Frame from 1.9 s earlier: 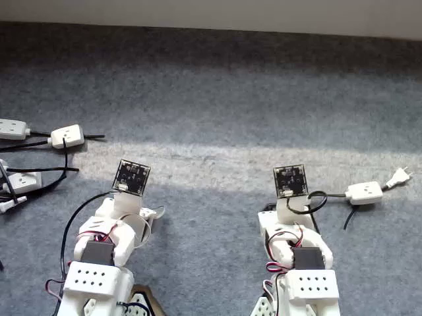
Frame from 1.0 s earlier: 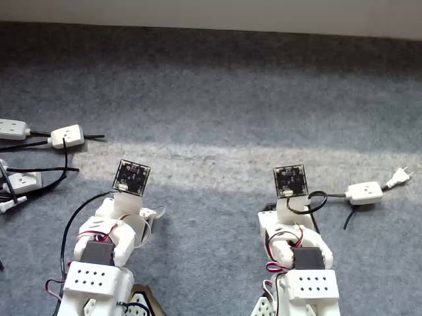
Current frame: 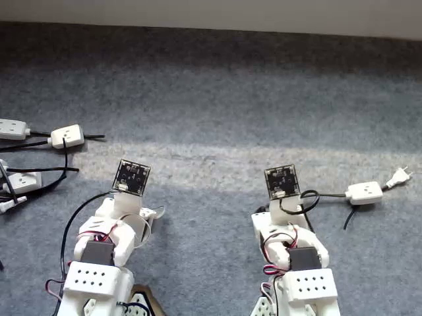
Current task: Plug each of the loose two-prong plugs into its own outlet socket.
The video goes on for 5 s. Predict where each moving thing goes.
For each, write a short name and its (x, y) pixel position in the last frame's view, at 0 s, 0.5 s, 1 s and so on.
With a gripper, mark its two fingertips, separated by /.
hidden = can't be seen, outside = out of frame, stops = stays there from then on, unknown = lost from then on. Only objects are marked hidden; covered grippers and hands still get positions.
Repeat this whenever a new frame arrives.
white socket with black cord: (364, 193) (364, 193) hidden (364, 193) hidden hidden hidden hidden hidden (347, 171) (345, 165)
left gripper: (129, 207)/(138, 209) (129, 207)/(138, 209) (140, 213)/(149, 216) (137, 211)/(146, 214) (132, 208)/(146, 212) (126, 205)/(146, 210) stops
right gripper: (278, 209)/(288, 208) (277, 209)/(286, 208) (356, 204)/(365, 207) (365, 203)/(375, 212) (363, 195)/(377, 209) (362, 186)/(380, 205) (361, 183)/(379, 205) (360, 182)/(377, 206) (358, 175)/(375, 200) (342, 161)/(363, 184) (342, 158)/(362, 180)

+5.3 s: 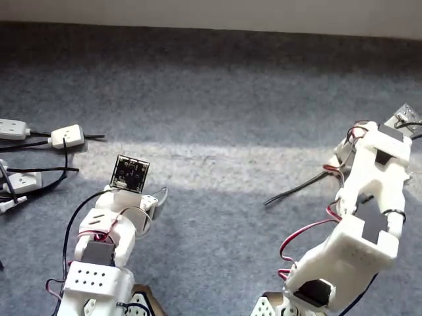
white socket with black cord: (344, 161) (344, 161) (344, 161) hidden hidden hidden (250, 151) (232, 150) (214, 149) (207, 149) (202, 152)
left gripper: (124, 204)/(148, 209) (124, 204)/(148, 209) (124, 204)/(148, 209) (124, 204)/(148, 209) (124, 204)/(148, 209) (124, 204)/(148, 209) (123, 204)/(147, 209) (120, 204)/(143, 208) (117, 204)/(138, 208) (98, 205)/(119, 206) (80, 207)/(101, 204)
right gripper: (343, 156)/(362, 178) (342, 152)/(362, 173) (342, 148)/(363, 169) (338, 152)/(358, 170) (313, 152)/(334, 165) (274, 150)/(297, 155) (242, 147)/(268, 147) (241, 146)/(266, 145) (239, 145)/(265, 142) (256, 165)/(283, 166) (239, 183)/(266, 180)

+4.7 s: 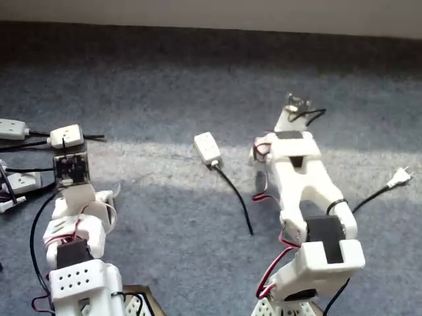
white socket with black cord: (207, 149) (199, 153) (179, 166) (166, 174) hidden hidden hidden (214, 136) (221, 136) (225, 135) (228, 136)
left gripper: (86, 205)/(107, 205) (76, 208)/(98, 204) (76, 208)/(98, 204) (76, 208)/(98, 204) (76, 208)/(98, 204) (76, 208)/(98, 204) (78, 207)/(99, 204) (78, 207)/(100, 203) (80, 206)/(102, 203) stops
right gripper: (268, 179)/(295, 182) (220, 186)/(247, 179) (210, 186)/(237, 177) (201, 182)/(228, 172) (196, 171)/(222, 161) (200, 160)/(226, 150) (219, 147)/(246, 139) (225, 140)/(251, 132) (214, 144)/(240, 136) (243, 146)/(272, 143) (257, 172)/(285, 167)

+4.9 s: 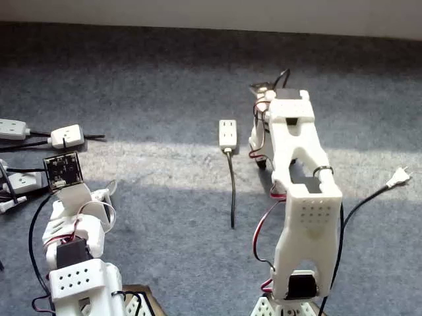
white socket with black cord: (228, 135) (228, 140) (227, 144) stops
white socket with black cord: (23, 182) (23, 182) (23, 182) (23, 182) (23, 182) (23, 182) (25, 180) (30, 174) stops
white two-prong plug with black cord: (12, 204) (12, 204) (12, 204) (12, 204) (12, 204) (12, 204) (16, 206) (30, 211) (30, 211) (30, 210) (29, 208)
left gripper: (82, 205)/(104, 203) (82, 205)/(104, 203) (82, 205)/(104, 203) (76, 206)/(98, 203) (53, 209)/(75, 199) outside outside (2, 223)/(17, 208) (3, 227)/(18, 211) (10, 224)/(26, 207) (14, 221)/(26, 205)
right gripper: (263, 169)/(291, 165) (232, 185)/(261, 178) (204, 191)/(234, 181) (214, 156)/(243, 143) (290, 114)/(323, 114) (289, 130)/(324, 128) (287, 138)/(321, 135) (287, 138)/(321, 135) (289, 142)/(323, 139) (293, 147)/(327, 146) (293, 147)/(327, 146)

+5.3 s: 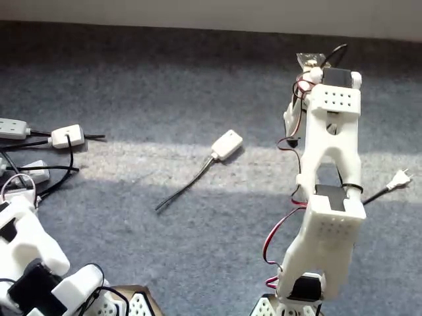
white two-prong plug with black cord: (27, 205) (22, 205) (18, 202) (18, 201) (18, 201) (18, 202) (18, 203) (19, 206) stops
right gripper: (293, 147)/(327, 146) (295, 148)/(328, 147) (298, 160)/(329, 161) (298, 162)/(330, 164) (297, 168)/(329, 170) (296, 174)/(328, 176) stops

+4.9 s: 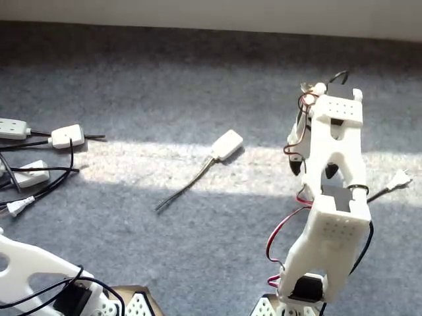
left gripper: outside outside outside (32, 124)/(41, 122) (104, 171)/(112, 174) (153, 217)/(161, 222) (154, 225)/(162, 231) (153, 226)/(161, 232) (153, 227)/(161, 233) (155, 228)/(163, 234) (156, 228)/(164, 235)
right gripper: (297, 176)/(328, 178) (301, 176)/(332, 180) (305, 177)/(336, 182) (309, 172)/(341, 178) (327, 171)/(359, 178) (340, 173)/(372, 180) stops

